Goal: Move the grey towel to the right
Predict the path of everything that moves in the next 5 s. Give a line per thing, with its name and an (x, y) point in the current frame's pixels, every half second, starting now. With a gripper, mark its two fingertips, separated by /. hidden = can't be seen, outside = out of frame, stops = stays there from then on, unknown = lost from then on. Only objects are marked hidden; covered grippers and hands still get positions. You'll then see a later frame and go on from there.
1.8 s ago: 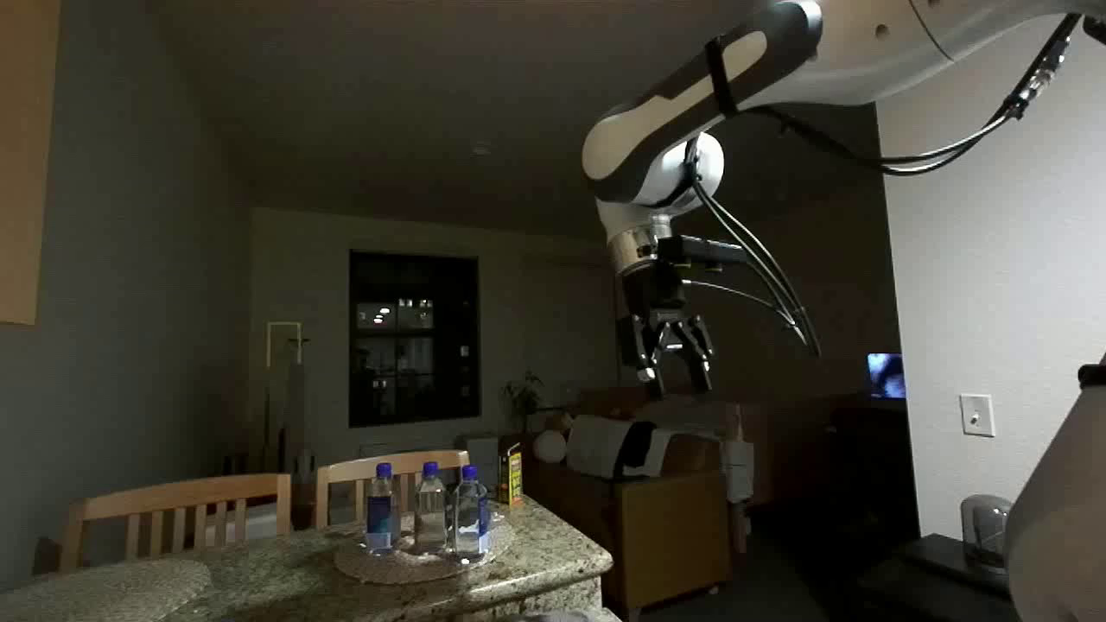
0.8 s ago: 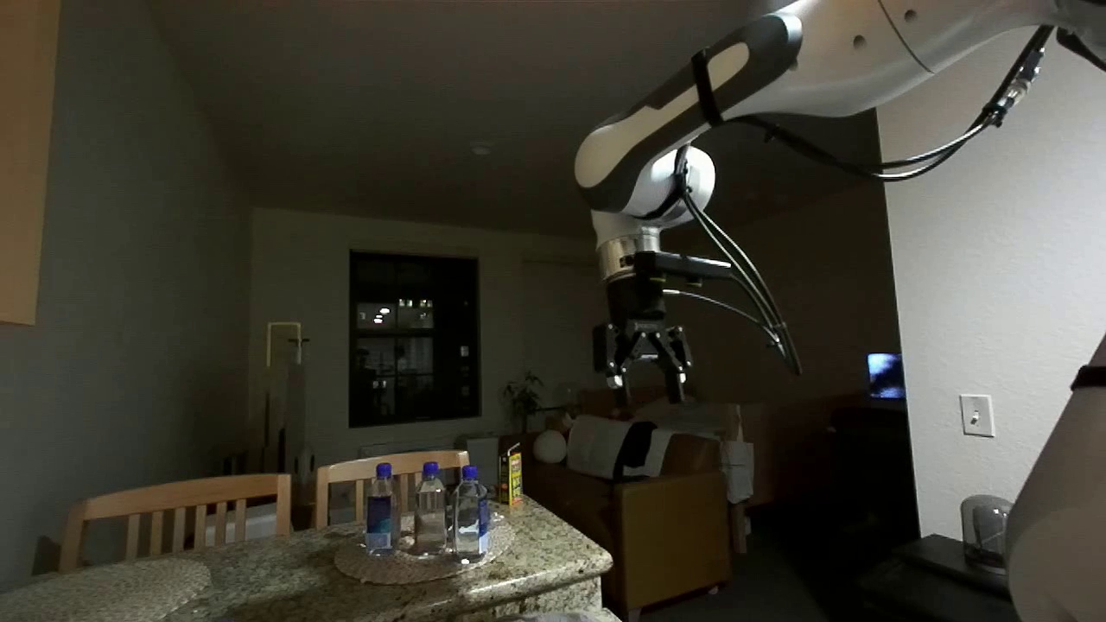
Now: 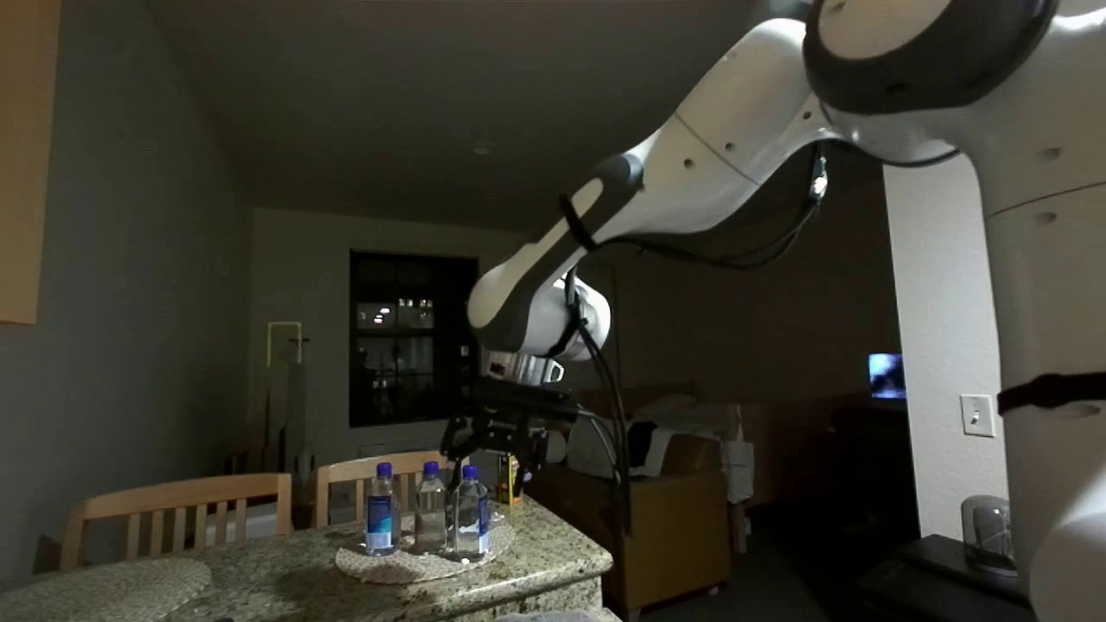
gripper: (514, 494)/(456, 486) (510, 499)/(459, 502) (540, 491)/(492, 503) (572, 493)/(527, 504) (576, 502)/(532, 512) (579, 514)/(533, 527) (609, 538)/(564, 554) (607, 572)/(561, 586) (590, 592)/(545, 595) (578, 610)/(533, 606) (575, 615)/(532, 608)

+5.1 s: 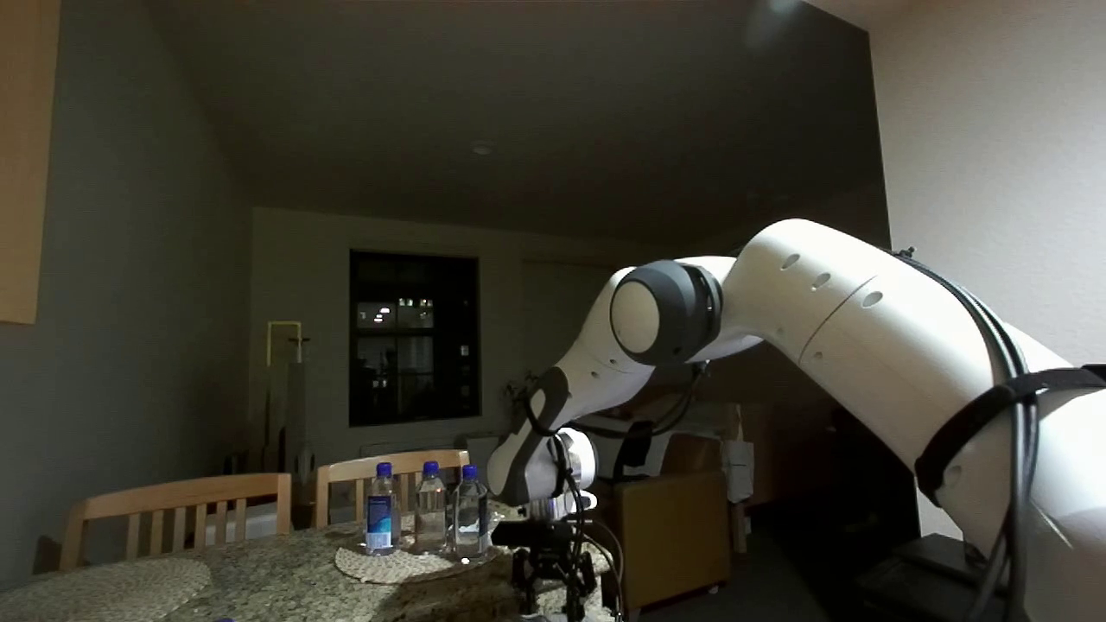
grey towel: (550, 617) (550, 617) (550, 617) (550, 617) (555, 617) (564, 618) (574, 610) (577, 594) (549, 578) (523, 562) (478, 559)
gripper: (580, 617)/(535, 612) (604, 597)/(560, 598) (613, 616)/(568, 618) outside outside outside outside (595, 574)/(590, 575) (564, 529)/(559, 530) (533, 487)/(529, 488) (487, 472)/(482, 473)

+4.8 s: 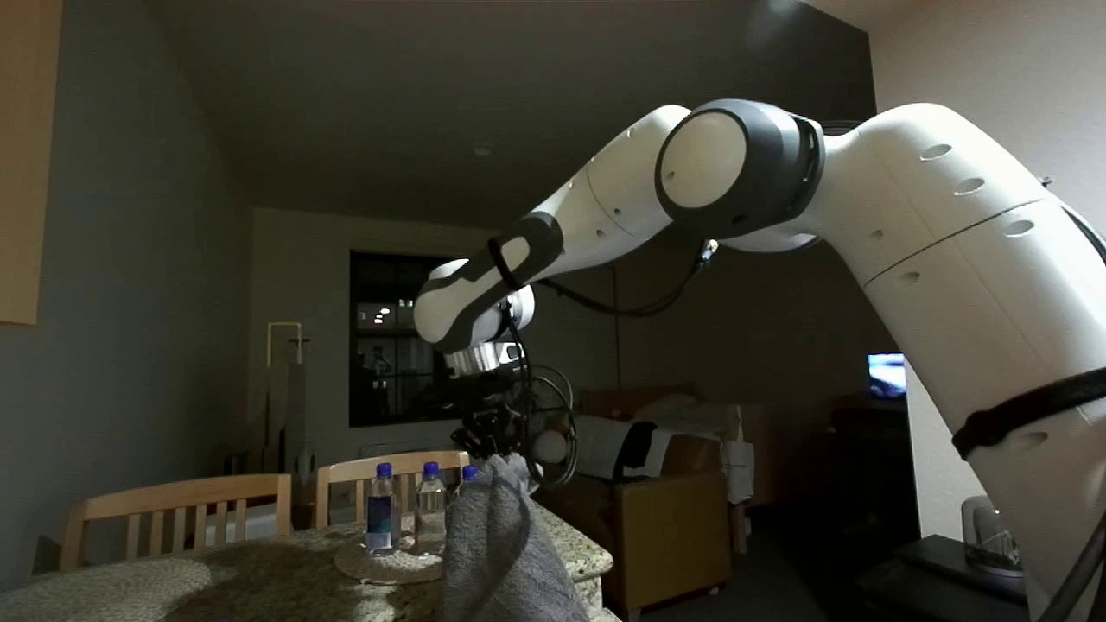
grey towel: (505, 555) (439, 566) (382, 579) (380, 598) hidden hidden hidden hidden hidden hidden hidden
gripper: (508, 476)/(502, 477) (449, 480)/(443, 481) (404, 533)/(398, 533) (375, 605)/(368, 605) outside outside outside outside outside outside outside

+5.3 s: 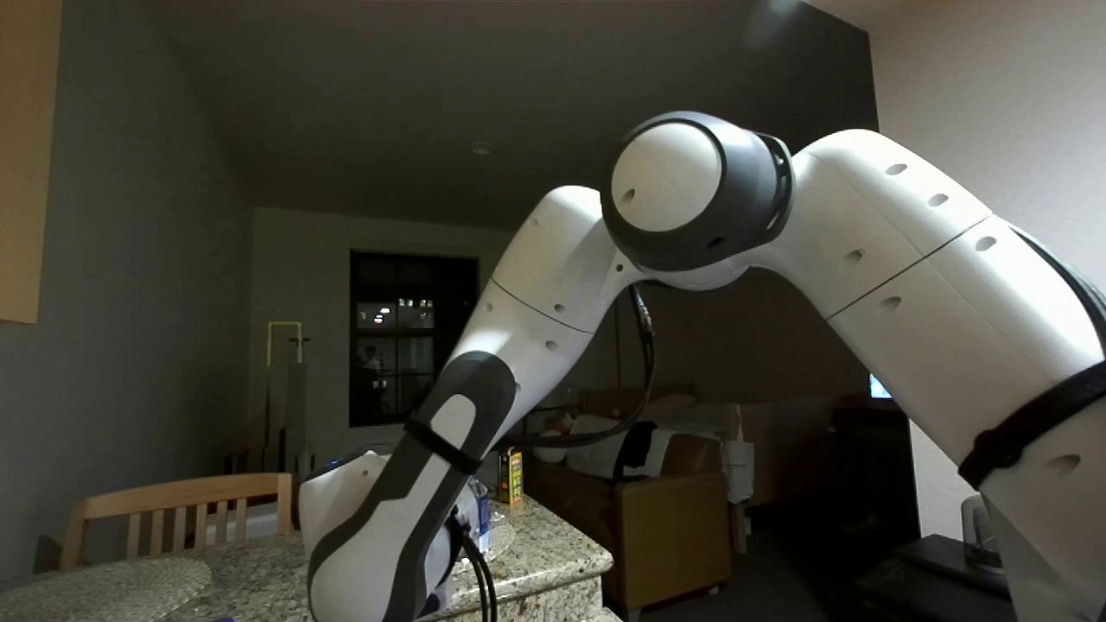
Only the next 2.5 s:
gripper: outside outside outside outside (460, 582)/(398, 584) (482, 537)/(420, 544)

